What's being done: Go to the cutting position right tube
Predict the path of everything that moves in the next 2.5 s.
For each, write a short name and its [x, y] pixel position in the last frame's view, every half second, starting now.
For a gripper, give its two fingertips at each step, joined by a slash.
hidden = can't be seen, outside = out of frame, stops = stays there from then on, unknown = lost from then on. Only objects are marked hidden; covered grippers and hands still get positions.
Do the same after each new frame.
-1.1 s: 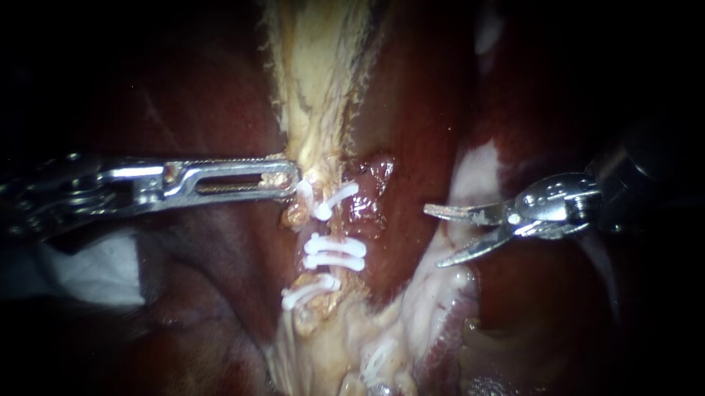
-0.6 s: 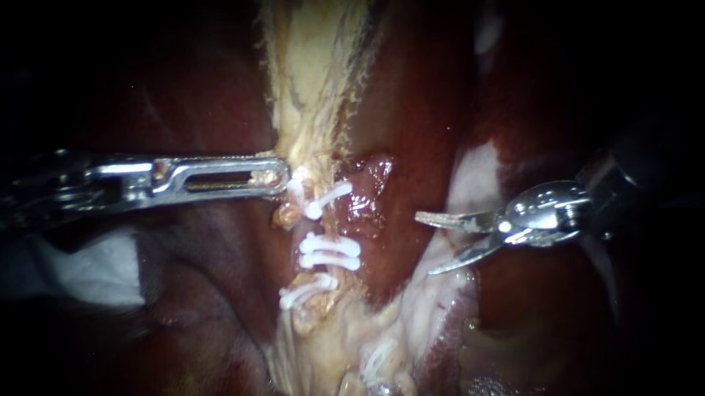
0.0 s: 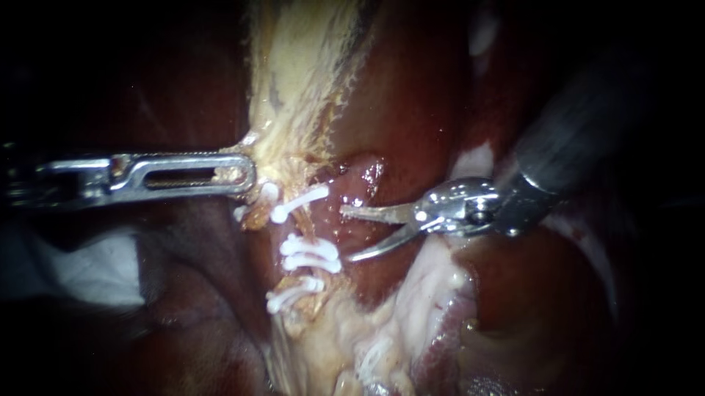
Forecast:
right gripper: [340, 209]/[347, 260] [313, 210]/[320, 258] [296, 218]/[303, 264] [282, 224]/[290, 271] [264, 229]/[273, 270] [261, 225]/[269, 266]

